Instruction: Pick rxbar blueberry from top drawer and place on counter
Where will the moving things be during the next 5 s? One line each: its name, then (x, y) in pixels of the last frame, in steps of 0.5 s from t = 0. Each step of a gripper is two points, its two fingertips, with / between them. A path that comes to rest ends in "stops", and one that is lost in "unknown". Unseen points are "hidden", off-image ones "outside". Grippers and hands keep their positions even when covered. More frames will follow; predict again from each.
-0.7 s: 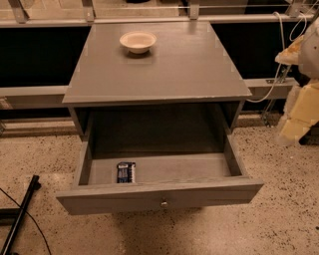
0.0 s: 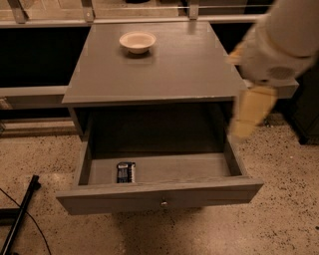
robot gripper with yellow fingers: (227, 61)/(236, 140) (190, 74)/(212, 149) (153, 88)/(188, 157) (136, 114)/(179, 162) (120, 140)/(170, 167) (112, 146)/(164, 164) (103, 152)/(157, 160) (101, 159)/(150, 160) (104, 170)/(148, 169) (105, 178)/(145, 177) (111, 178)/(139, 178)

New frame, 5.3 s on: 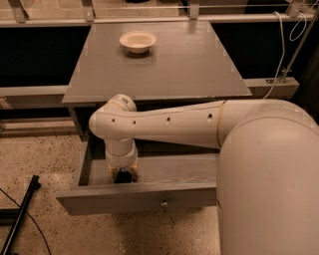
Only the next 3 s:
dark blue rxbar snack bar: (124, 175) (127, 173) (137, 160) (143, 129) (141, 104) (134, 84) (128, 64)
robot gripper with yellow fingers: (114, 179)/(135, 179) (117, 174)/(138, 176) (126, 156)/(148, 160) (130, 125)/(154, 129) (130, 100)/(152, 107) (127, 78)/(145, 89) (124, 56)/(138, 70)

